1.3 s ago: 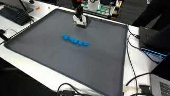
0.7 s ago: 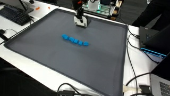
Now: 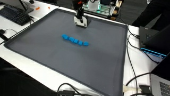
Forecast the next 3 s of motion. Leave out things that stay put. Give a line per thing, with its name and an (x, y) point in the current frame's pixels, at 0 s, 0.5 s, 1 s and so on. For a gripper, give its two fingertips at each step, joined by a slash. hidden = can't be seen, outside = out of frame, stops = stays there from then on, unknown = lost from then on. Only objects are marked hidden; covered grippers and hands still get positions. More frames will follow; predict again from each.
gripper: (82, 22)/(82, 23) (83, 22)/(82, 23) (82, 19)/(79, 23) (81, 12)/(78, 18) (76, 4)/(75, 10) (71, 0)/(76, 5) (70, 4)/(79, 9)

